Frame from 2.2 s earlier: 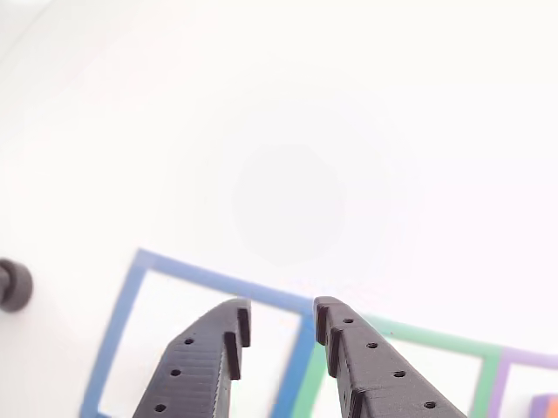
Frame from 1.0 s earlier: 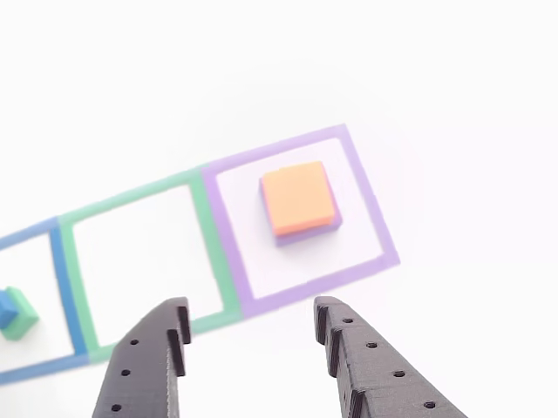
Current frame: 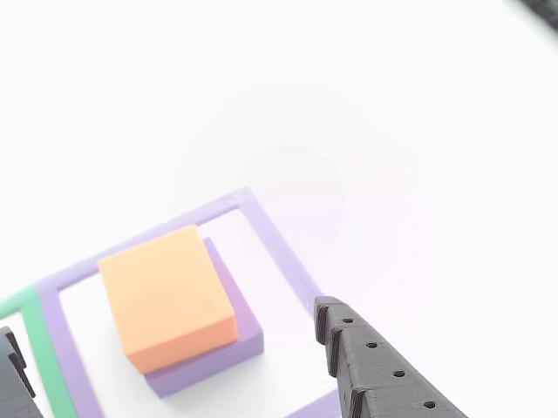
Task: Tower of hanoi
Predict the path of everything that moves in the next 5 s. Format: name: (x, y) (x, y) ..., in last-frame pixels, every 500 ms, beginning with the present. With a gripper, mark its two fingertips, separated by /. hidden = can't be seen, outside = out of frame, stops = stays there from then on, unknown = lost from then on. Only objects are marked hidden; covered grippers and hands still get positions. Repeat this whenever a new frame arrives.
orange block: (169, 300) (191, 310) (210, 320) (226, 324) (240, 322) stops
green block: hidden hidden hidden hidden hidden hidden (5, 365) (22, 312) (29, 281) (0, 329) hidden
robot gripper: (5, 327)/(322, 299) (5, 327)/(322, 299) (28, 321)/(322, 299) (97, 307)/(322, 299) (150, 300)/(323, 299) stops

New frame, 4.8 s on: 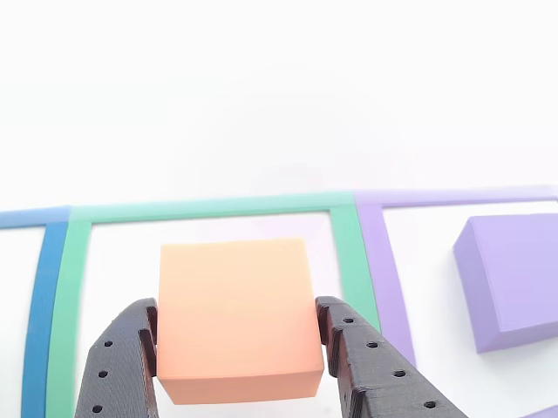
orange block: (240, 321) (240, 321) (240, 325) (239, 348) (240, 394) (248, 209) (321, 191) (353, 199) (400, 276) (456, 400) (503, 408)
small blue cube: hidden hidden hidden hidden (1, 364) (44, 199) (152, 152) (172, 141) (181, 202) (182, 310) (192, 305)
green block: hidden hidden hidden hidden (5, 368) (64, 209) (162, 165) (181, 157) (190, 225) (194, 342) (205, 345)
robot gripper: (151, 300)/(323, 299) (151, 300)/(323, 299) (141, 301)/(322, 299) (115, 304)/(322, 299) (173, 299)/(322, 299) (260, 301)/(322, 299) (266, 301)/(322, 299) (189, 300)/(322, 299) (122, 304)/(322, 299) (61, 312)/(322, 299) (57, 313)/(322, 299)

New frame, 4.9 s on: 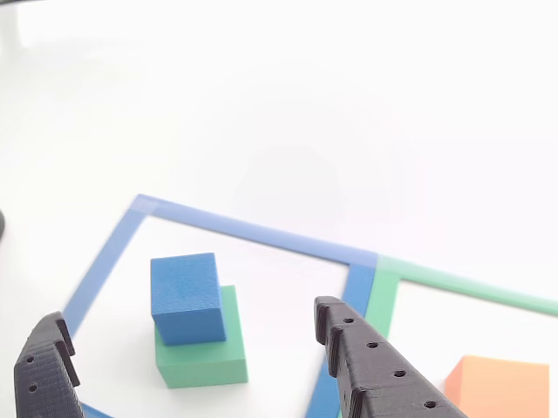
orange block: (494, 407) (535, 413) (554, 415) (555, 415) (551, 413) hidden hidden (298, 317) (195, 273) (111, 343) hidden
small blue cube: (187, 299) (209, 331) (236, 346) (241, 346) (269, 316) (274, 313) stops
green block: (201, 339) (221, 370) (247, 386) (250, 386) (274, 361) (277, 386) (218, 390) (128, 295) (77, 271) hidden hidden
robot gripper: (57, 313)/(322, 299) (57, 313)/(322, 299) (68, 310)/(322, 299) (120, 303)/(322, 299) (214, 299)/(323, 299) stops

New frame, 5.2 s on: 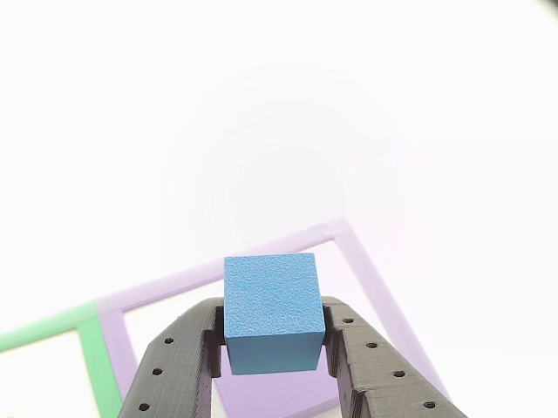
orange block: hidden hidden hidden hidden (58, 403) (204, 212) (310, 199) (352, 184) (414, 273) (480, 370) (521, 379)
small blue cube: (274, 313) (274, 313) (276, 312) (278, 310) (281, 307) (402, 170) (489, 207) (532, 192) hidden hidden hidden
green block: hidden hidden hidden hidden hidden (49, 229) (150, 174) (163, 143) (176, 207) (201, 295) (218, 297)
robot gripper: (219, 299)/(326, 299) (219, 299)/(326, 299) (222, 299)/(325, 299) (226, 299)/(323, 299) (230, 300)/(322, 299) (266, 301)/(322, 299) (266, 301)/(322, 299) (145, 302)/(322, 299) (47, 315)/(322, 299) (19, 323)/(322, 299) (19, 323)/(322, 299)

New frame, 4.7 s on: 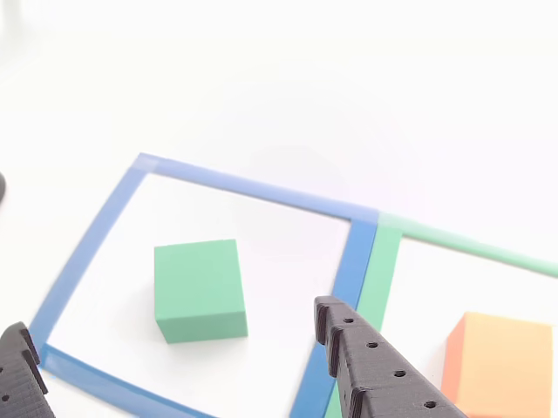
orange block: (496, 370) (537, 385) (550, 398) (554, 404) (555, 409) hidden hidden (336, 243) (283, 283) (231, 323) (212, 367)
small blue cube: hidden hidden hidden hidden hidden hidden hidden (515, 259) (509, 267) (503, 275) (537, 301)
green block: (201, 291) (230, 301) (240, 317) (244, 324) (250, 335) (254, 343) stops
robot gripper: (19, 323)/(322, 299) (19, 323)/(322, 299) (19, 323)/(322, 299) (73, 312)/(322, 299) (154, 301)/(323, 299) (185, 299)/(324, 299) stops

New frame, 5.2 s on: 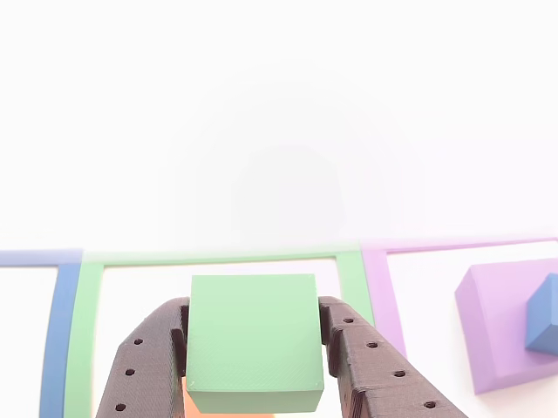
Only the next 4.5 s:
orange block: (208, 383) (242, 378) (249, 359) (250, 381) (250, 414) (202, 315) (152, 222) (103, 253) (49, 339) (7, 407)
small blue cube: (553, 315) hidden hidden hidden (555, 366) (440, 260) (333, 150) (300, 164) (281, 247) (265, 313)
green block: (254, 343) (254, 343) (254, 343) (253, 373) (253, 409) (200, 310) (145, 218) (114, 216) hidden hidden
robot gripper: (185, 299)/(324, 299) (185, 299)/(324, 299) (185, 299)/(324, 299) (159, 300)/(323, 299) (126, 302)/(322, 299) (240, 300)/(322, 299) (224, 301)/(322, 299) (149, 301)/(322, 299) (105, 306)/(322, 299) (70, 310)/(322, 299)

